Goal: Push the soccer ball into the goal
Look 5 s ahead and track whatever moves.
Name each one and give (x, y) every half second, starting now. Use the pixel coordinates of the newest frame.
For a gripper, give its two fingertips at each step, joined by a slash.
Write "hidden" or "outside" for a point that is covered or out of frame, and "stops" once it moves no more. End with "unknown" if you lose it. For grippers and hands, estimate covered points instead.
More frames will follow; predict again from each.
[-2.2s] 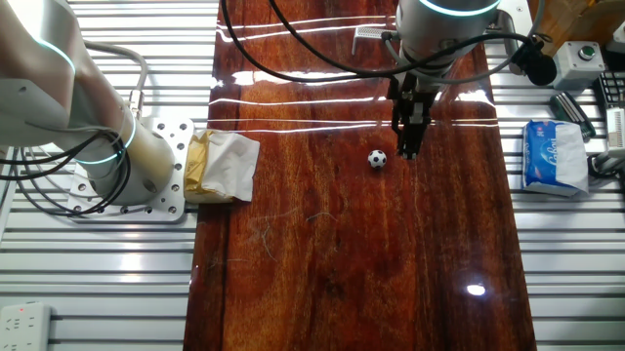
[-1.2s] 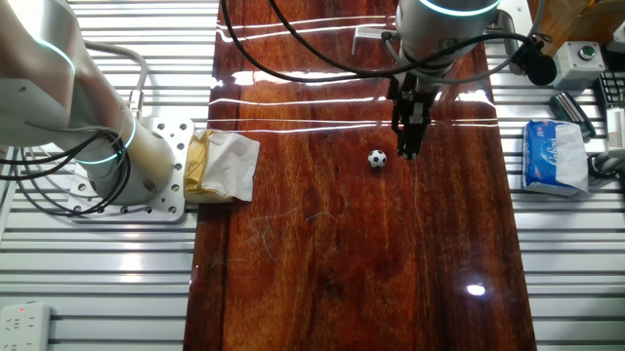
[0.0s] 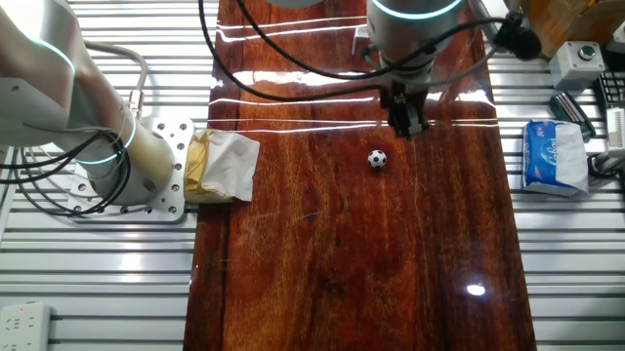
gripper: (396, 127)/(400, 135) (399, 131)/(399, 131) (398, 131)/(398, 131) (399, 131)/(399, 131) (397, 138)/(397, 138) (387, 170)/(387, 170) (400, 186)/(400, 186) (408, 191)/(408, 191) (404, 193)/(404, 193) (390, 194)/(390, 194) (381, 192)/(381, 192)

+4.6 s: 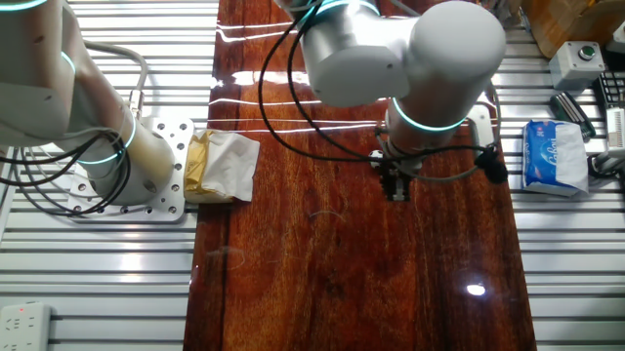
small black and white soccer ball: (377, 159) (377, 159) (377, 159) (377, 159) (377, 159) (377, 159) (380, 152) (384, 144) (388, 136) stops
gripper: (388, 193)/(388, 193) (381, 191)/(381, 191) (380, 191)/(380, 191) (381, 191)/(381, 191) (381, 190)/(381, 190) (381, 183)/(381, 183) (387, 169)/(387, 169) (396, 146)/(396, 146) (394, 154)/(394, 154) (392, 155)/(392, 155) (394, 145)/(394, 145)

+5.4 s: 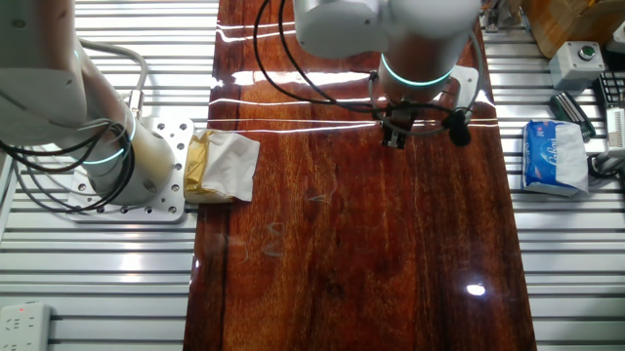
small black and white soccer ball: hidden (384, 112) (382, 118) (387, 116) hidden hidden hidden hidden (399, 115) stops

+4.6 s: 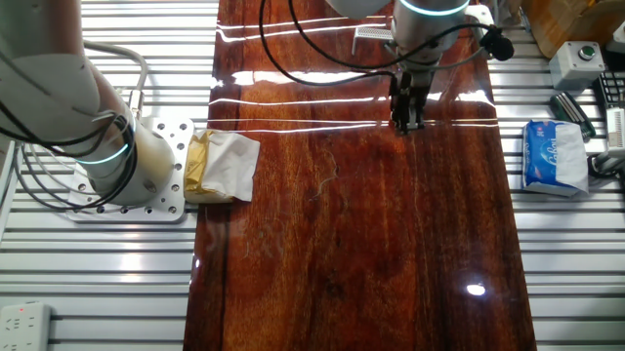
small black and white soccer ball: (399, 115) (399, 115) (399, 115) (399, 115) (399, 115) (400, 113) (400, 105) (402, 90) hidden hidden hidden
gripper: (402, 137)/(402, 137) (402, 137)/(402, 137) (406, 142)/(406, 142) (406, 143)/(406, 143) (407, 138)/(407, 138) (405, 132)/(405, 132) (407, 121)/(407, 121) (410, 104)/(410, 104) (410, 104)/(410, 104) (417, 101)/(417, 101) (424, 97)/(424, 97)

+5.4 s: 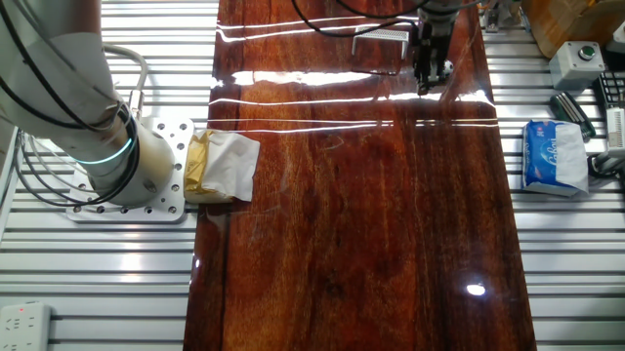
gripper: (423, 97)/(423, 97) (424, 97)/(424, 97) (423, 97)/(423, 97) (423, 97)/(423, 97) (425, 98)/(425, 98) (431, 97)/(431, 97) (452, 84)/(452, 84) (466, 69)/(466, 69) (461, 67)/(461, 67) stops

